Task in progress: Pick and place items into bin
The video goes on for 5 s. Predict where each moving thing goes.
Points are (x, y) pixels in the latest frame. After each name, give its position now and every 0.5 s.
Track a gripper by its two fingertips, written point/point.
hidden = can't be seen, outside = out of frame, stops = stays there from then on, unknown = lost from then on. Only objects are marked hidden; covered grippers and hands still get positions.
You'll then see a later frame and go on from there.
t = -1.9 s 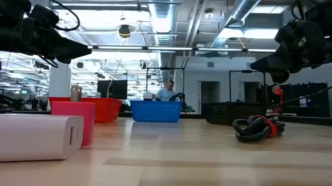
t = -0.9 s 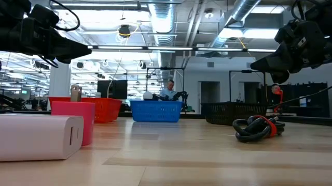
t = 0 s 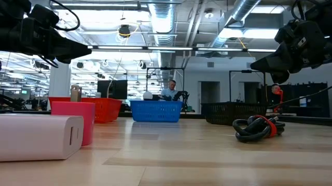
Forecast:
robot's left gripper: (91, 53)/(87, 51) (91, 53)/(87, 50) (92, 52)/(91, 52) (92, 42)/(89, 36) (88, 44)/(83, 36) (90, 53)/(88, 48) (91, 38)/(88, 31) (93, 12)/(90, 3) (85, 59)/(79, 50) (73, 95)/(71, 89) (71, 117)/(71, 114)

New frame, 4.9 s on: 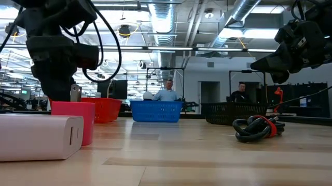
purple coiled cable: hidden hidden hidden hidden (80, 58) (84, 86) (91, 94) hidden hidden hidden hidden
red plastic basket: (86, 110) (86, 110) (86, 110) (86, 110) (86, 110) (83, 110) (79, 109) (78, 109) stops
robot's left gripper: (70, 116)/(70, 112) (75, 120)/(74, 118) (83, 105)/(83, 105) (92, 59)/(92, 59) (98, 39)/(98, 39) (97, 72)/(97, 72) (106, 82)/(106, 82) (105, 82)/(104, 84) (110, 75)/(109, 78) (113, 71)/(112, 73) (113, 71)/(113, 73)
robot's right gripper: (250, 67)/(250, 67) (250, 67)/(250, 67) (250, 67)/(250, 67) (250, 67)/(250, 67) (250, 67)/(250, 67) (250, 67)/(250, 67) (247, 43)/(247, 43) (247, 47)/(247, 47) (245, 57)/(245, 57) (244, 41)/(241, 45) (261, 58)/(246, 66)

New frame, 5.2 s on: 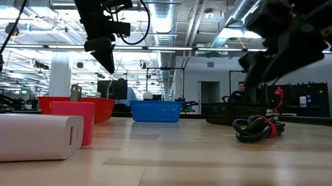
black cable with red strap: (258, 129) (262, 129) (262, 128) (188, 78) (145, 81) (102, 85) (83, 99) hidden hidden hidden hidden
red plastic basket: (77, 109) (77, 109) (77, 109) (77, 109) (77, 109) (77, 109) (84, 110) stops
robot's left gripper: (113, 71)/(113, 73) (113, 71)/(112, 74) (112, 73)/(112, 74) (99, 48)/(100, 46) (91, 5)/(94, 2) (82, 4)/(84, 1) (80, 6)/(83, 3) (80, 6)/(83, 3) (78, 8)/(80, 5) (63, 32)/(62, 27) (11, 33)/outside
robot's right gripper: (263, 82)/(246, 88) (278, 126)/(252, 126) (276, 146)/(254, 141) (177, 72)/(175, 73) (101, 39)/(103, 39) (72, 80)/(74, 78) (84, 103)/(87, 98) (74, 96)/(79, 86) (80, 39)/(84, 30) outside outside/(165, 0)

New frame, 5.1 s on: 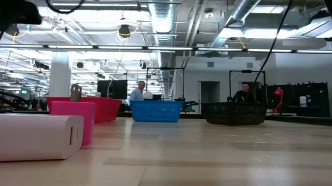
robot's left gripper: outside outside outside outside outside outside outside outside outside (66, 51)/(56, 56) (156, 71)/(155, 74)

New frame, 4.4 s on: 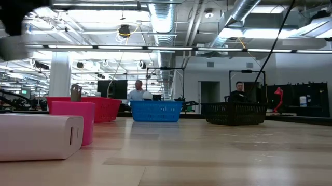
robot's left gripper: (32, 57)/(16, 61) (153, 67)/(151, 71) (149, 97)/(150, 98) (147, 110)/(146, 112) (142, 113)/(139, 116) (144, 51)/(144, 51) outside (81, 24)/(76, 22) (75, 32)/(66, 24) stops
robot's right gripper: outside outside outside outside outside outside (160, 18)/(159, 27) (146, 33)/(142, 46) (135, 55)/(133, 68) (125, 44)/(117, 56) (87, 85)/(87, 93)

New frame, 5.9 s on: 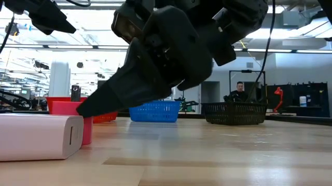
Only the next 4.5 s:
pink wall charger: (73, 120) (72, 119) (68, 119) (67, 119) (72, 115) (109, 90) (142, 83) (150, 100) (149, 101) hidden
robot's left gripper: (75, 31)/(66, 22) (75, 31)/(66, 22) (75, 31)/(66, 22) (75, 31)/(66, 22) (75, 31)/(66, 22) (74, 33)/(65, 25) (74, 34)/(65, 25) (73, 36)/(64, 29) stops
robot's right gripper: (79, 111)/(82, 114) (81, 114)/(85, 115) (60, 119)/(67, 119) (65, 125)/(69, 125) (67, 119)/(72, 122) (105, 73)/(109, 77) (143, 89)/(147, 88) (145, 103)/(149, 102) (144, 109)/(148, 108) (146, 102)/(150, 101)

